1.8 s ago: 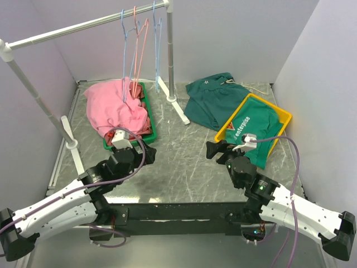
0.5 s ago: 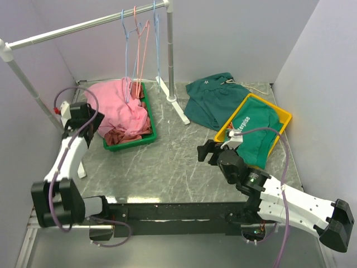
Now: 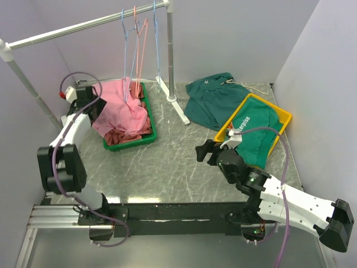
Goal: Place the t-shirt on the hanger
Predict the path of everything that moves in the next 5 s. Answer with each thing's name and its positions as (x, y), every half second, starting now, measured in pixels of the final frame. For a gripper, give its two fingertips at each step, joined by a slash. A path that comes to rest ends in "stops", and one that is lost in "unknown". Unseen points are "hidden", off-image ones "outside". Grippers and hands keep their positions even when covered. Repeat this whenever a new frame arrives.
pink t-shirt: (117, 108) (118, 108) (113, 102) (107, 95) (98, 89) (85, 86) (79, 86) (80, 118) (102, 138) (135, 140) (144, 158)
robot's left gripper: (96, 114)/(103, 104) (104, 114)/(104, 114) (92, 93)/(92, 93) (81, 75)/(81, 75) (72, 55)/(72, 55) (55, 33)/(55, 33) (39, 20)/(39, 20) (7, 30)/(7, 30) (97, 90)/(97, 90) (114, 107)/(114, 107) (146, 111)/(146, 111)
robot's right gripper: (197, 147)/(214, 148) (198, 144)/(215, 146) (199, 143)/(216, 146) (197, 144)/(215, 146) (195, 143)/(213, 145) (193, 143)/(211, 144) (190, 144)/(207, 144) (188, 145)/(205, 144) (191, 142)/(208, 142) (190, 147)/(206, 145) (172, 159)/(183, 153)

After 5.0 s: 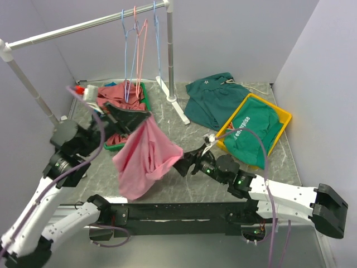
pink t-shirt: (146, 158) (181, 148) (220, 138) (190, 162) (187, 166) (189, 167) (190, 159) (190, 135) (187, 123) (177, 152) (173, 164)
robot's left gripper: (150, 112)/(150, 112) (178, 115)/(178, 115) (175, 123)/(175, 123) (154, 149)/(164, 147) (170, 158)/(182, 159) (169, 167)/(169, 167) (163, 165)/(163, 165) (154, 142)/(154, 142) (130, 99)/(130, 99) (143, 165)/(148, 164) (149, 158)/(159, 157)
robot's right gripper: (170, 161)/(181, 154) (191, 150)/(191, 150) (217, 124)/(217, 124) (185, 159)/(199, 157) (203, 152)/(215, 154) (192, 147)/(203, 148) (195, 145)/(202, 145) (209, 109)/(209, 109) (246, 66)/(246, 66) (207, 157)/(207, 157) (200, 165)/(201, 165)

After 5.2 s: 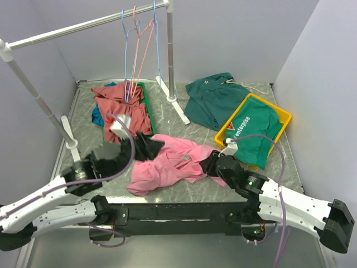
blue wire hanger: (131, 56) (131, 56) (131, 56) (130, 56) (129, 56) (122, 55) (111, 60) (108, 96) (118, 110) (159, 141) (154, 162)
robot's left gripper: (152, 140)/(163, 141) (108, 66)/(124, 61) (117, 52)/(129, 50) (121, 54)/(128, 54) (122, 53)/(126, 53) (124, 50)/(124, 50) (111, 57)/(111, 57) (106, 97)/(106, 97) (107, 117)/(107, 117) (155, 141)/(155, 141) (147, 162)/(147, 162)

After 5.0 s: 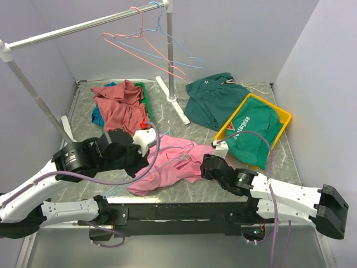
pink t-shirt: (173, 164) (173, 164) (179, 162) (181, 156) (184, 152) (185, 153) (184, 155) stops
blue wire hanger: (153, 163) (158, 171) (168, 158) (172, 149) (179, 145) (185, 148) (188, 151) (191, 154) (194, 155) stops
robot's left gripper: (148, 164)/(148, 164) (157, 172)/(157, 172) (165, 165)/(165, 165) (165, 151)/(165, 151) (175, 149)/(175, 149) (181, 152)/(181, 152) (187, 154)/(187, 154) (183, 149)/(192, 157) (164, 150)/(172, 151) (174, 165)/(182, 165) (179, 164)/(179, 164)
robot's right gripper: (201, 167)/(207, 166) (205, 158)/(205, 158) (193, 136)/(193, 136) (174, 132)/(174, 132) (183, 151)/(189, 148) (184, 141)/(195, 132) (178, 135)/(182, 132) (188, 134)/(189, 134) (192, 135)/(193, 135) (192, 135)/(193, 135) (196, 134)/(197, 134)

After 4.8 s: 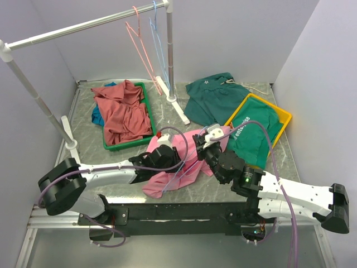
pink t-shirt: (184, 159) (185, 155) (187, 151) (189, 147) (191, 146) (191, 142) (190, 139) (189, 139) (196, 135) (195, 136) (192, 137)
blue wire hanger: (194, 155) (198, 148) (199, 136) (199, 125) (199, 119) (200, 110) (199, 102) (199, 100) (210, 101) stops
robot's left gripper: (180, 164)/(184, 164) (172, 158)/(172, 158) (161, 155)/(161, 155) (174, 155)/(174, 155) (168, 156)/(168, 156) (176, 137)/(176, 137) (185, 112)/(187, 112) (185, 116)/(187, 116) (186, 103)/(192, 104) (164, 98)/(174, 102) (170, 118)/(179, 125)
robot's right gripper: (194, 135)/(194, 134) (201, 127)/(201, 127) (209, 100)/(209, 100) (203, 89)/(204, 89) (214, 82)/(215, 82) (211, 80)/(212, 80) (209, 56)/(210, 57) (198, 72)/(199, 72) (216, 71)/(217, 71) (219, 71)/(220, 71) (217, 73)/(217, 73)

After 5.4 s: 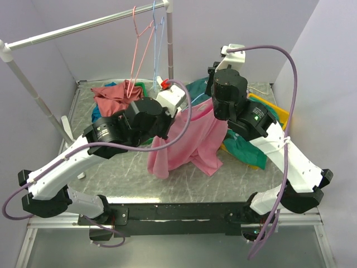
pink t-shirt: (191, 136) (189, 137) (189, 140) (189, 142) (184, 137) (177, 128) (155, 108) (148, 127) (142, 145) (134, 148) (125, 151)
blue wire hanger: (208, 100) (210, 102) (207, 103) (204, 104) (190, 98) (170, 89) (136, 57) (139, 83) (142, 107) (125, 110) (107, 113)
robot's left gripper: (172, 119)/(174, 120) (180, 108)/(185, 113) (166, 108)/(177, 119) (175, 129)/(181, 136) (170, 132)/(170, 132) (150, 136)/(150, 136) (111, 110)/(111, 110) (109, 117)/(109, 117) (118, 146)/(118, 146) (111, 162)/(111, 162) (95, 158)/(95, 158)
robot's right gripper: (213, 74)/(214, 74) (210, 78)/(211, 78) (209, 79)/(210, 79) (204, 80)/(205, 80) (192, 89)/(207, 87) (216, 97)/(238, 98) (199, 103)/(214, 106) (147, 145)/(160, 140) (148, 152)/(160, 148) (169, 149)/(181, 147) (160, 124)/(173, 125)

